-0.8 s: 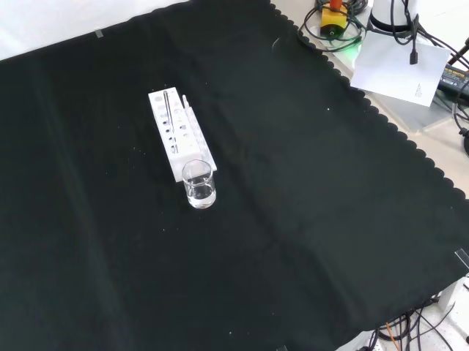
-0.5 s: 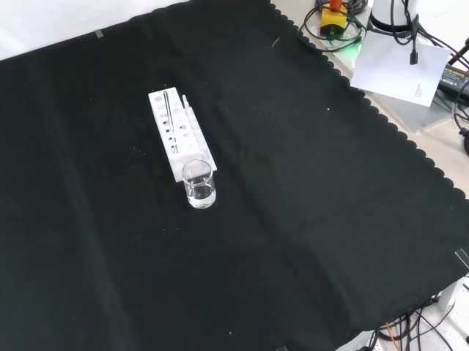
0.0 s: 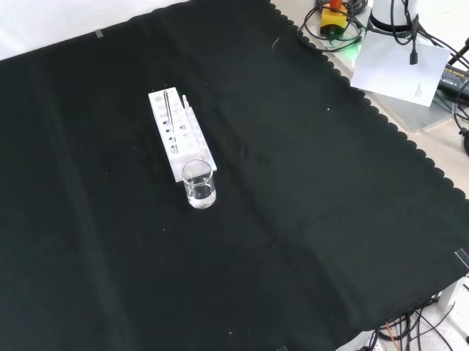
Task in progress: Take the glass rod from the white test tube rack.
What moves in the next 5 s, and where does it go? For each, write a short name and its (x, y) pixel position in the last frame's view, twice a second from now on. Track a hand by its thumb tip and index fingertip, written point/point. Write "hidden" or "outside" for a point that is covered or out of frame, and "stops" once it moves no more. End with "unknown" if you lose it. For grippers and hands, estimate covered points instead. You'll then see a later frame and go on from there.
white robot hand: outside outside outside outside outside (181, 22)/(121, 10) (177, 41)/(118, 32) (166, 69)/(111, 64) (165, 82)/(112, 81) (168, 90)/(118, 92) (173, 96)/(125, 100)

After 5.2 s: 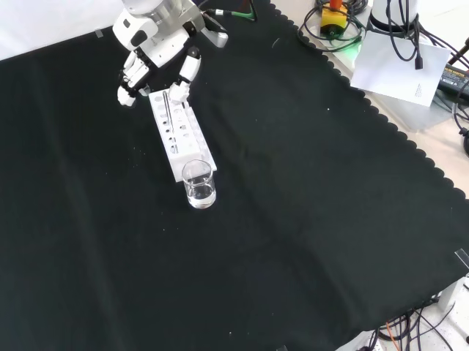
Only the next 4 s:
glass rod: (171, 125) (171, 125) (171, 125) (170, 125) (170, 125) (172, 125) (169, 123) (167, 108) (171, 89)
white robot hand: (175, 98)/(128, 102) (174, 102)/(133, 108) (172, 102)/(143, 109) (171, 102)/(153, 108) (171, 102)/(155, 108) (173, 103)/(161, 108) (173, 98)/(161, 102) (173, 76)/(161, 79) (177, 59)/(164, 61)

